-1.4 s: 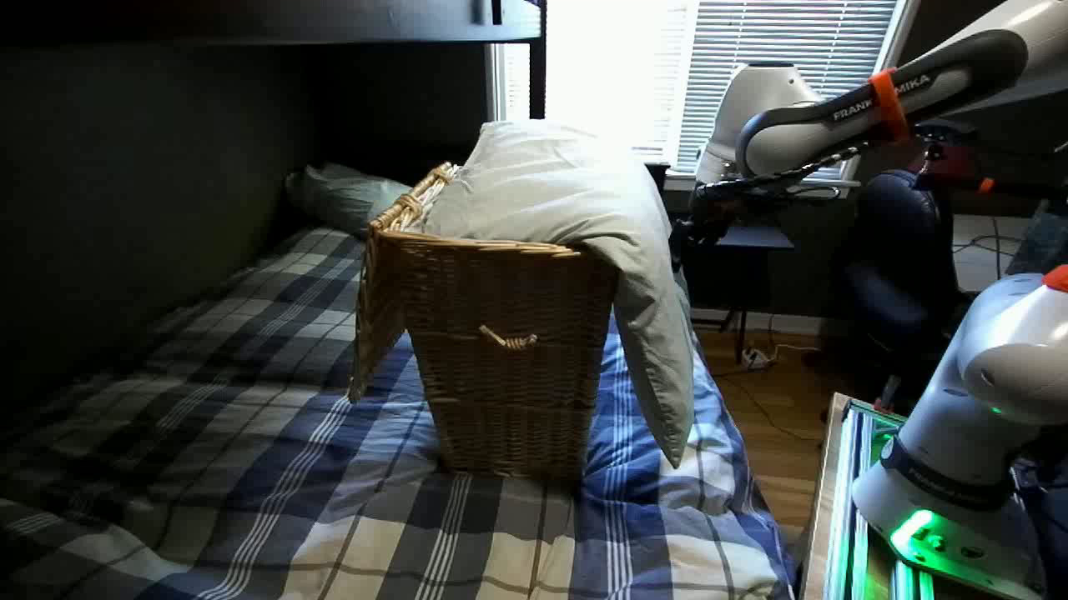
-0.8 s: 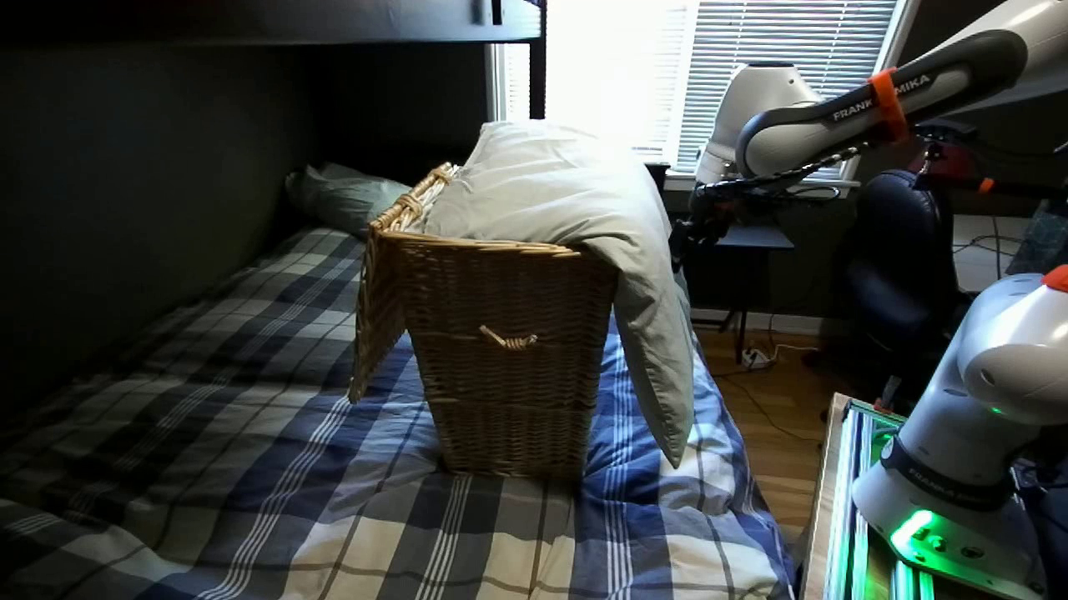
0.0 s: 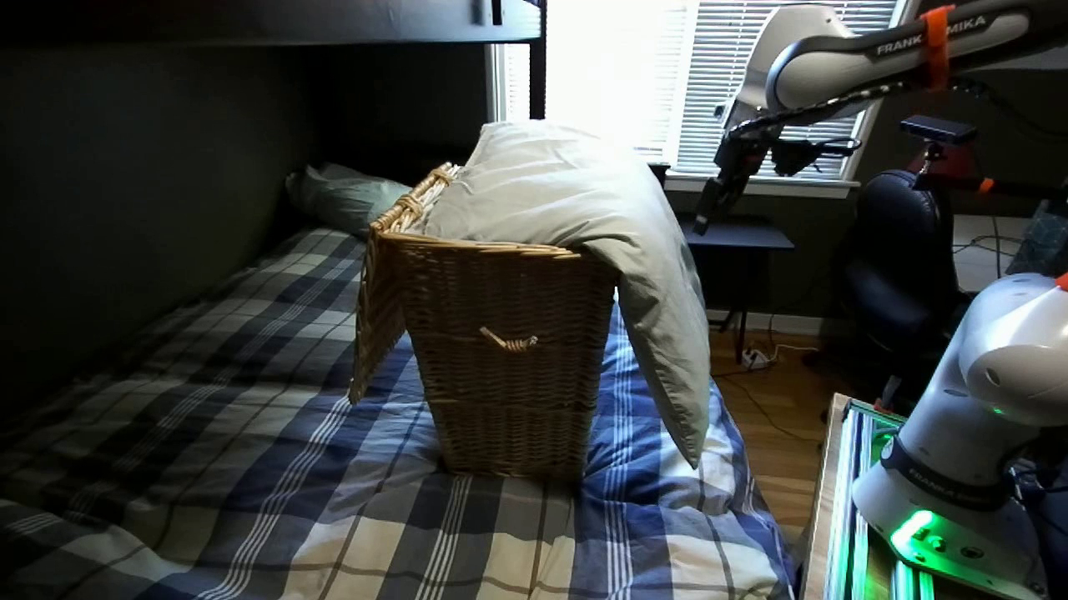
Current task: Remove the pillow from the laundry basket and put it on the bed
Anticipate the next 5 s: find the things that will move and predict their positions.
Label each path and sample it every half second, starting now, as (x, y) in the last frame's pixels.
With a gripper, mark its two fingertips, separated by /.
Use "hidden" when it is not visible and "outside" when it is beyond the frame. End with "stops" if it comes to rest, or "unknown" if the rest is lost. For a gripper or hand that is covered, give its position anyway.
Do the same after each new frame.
light grey pillow: (589, 232) (591, 232) (591, 232) (591, 232) (591, 232) (591, 232) (591, 232) (594, 227) (602, 208) (617, 163) (657, 123)
gripper: (712, 224)/(692, 235) (730, 160)/(731, 163) (725, 152)/(728, 155) (703, 139)/(704, 134) (643, 115)/(644, 98) (609, 142)/(608, 124) (599, 161)/(602, 138) (604, 143)/(604, 133) (614, 106)/(614, 102) (636, 35)/(637, 30) outside

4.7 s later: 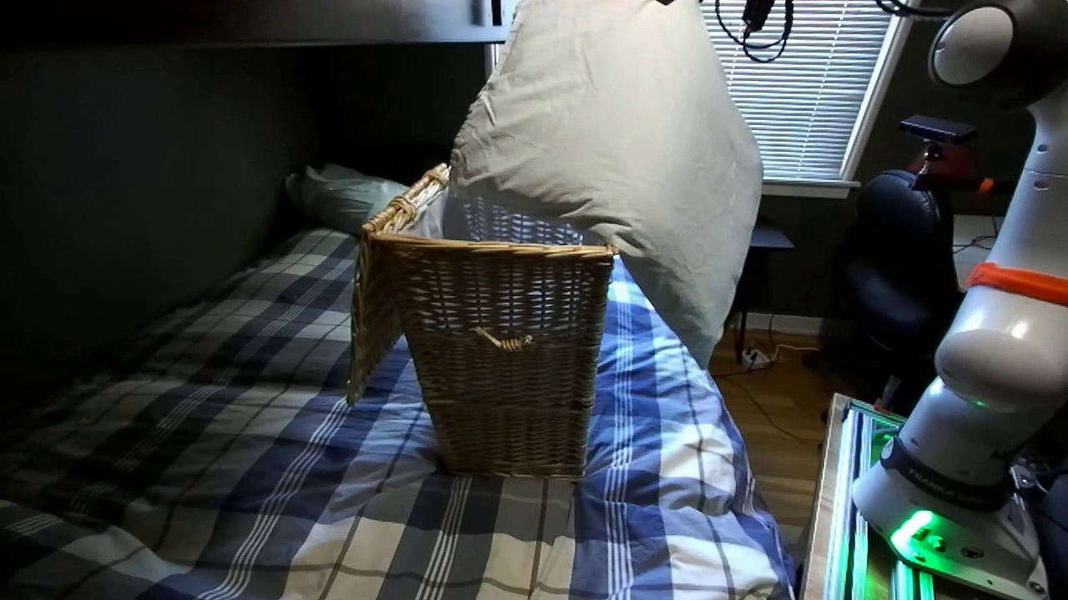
light grey pillow: (624, 137) (685, 112) (723, 109) (697, 121) (658, 140) (648, 153) (647, 165) (610, 181) (578, 214) (569, 271) (584, 285)
gripper: (658, 5)/outside outside outside outside (649, 29)/(649, 26) (649, 35)/(649, 32) (635, 59)/(634, 55) (594, 82)/(594, 78) (575, 94)/(576, 88) (603, 126)/(601, 100) (623, 126)/(610, 94)

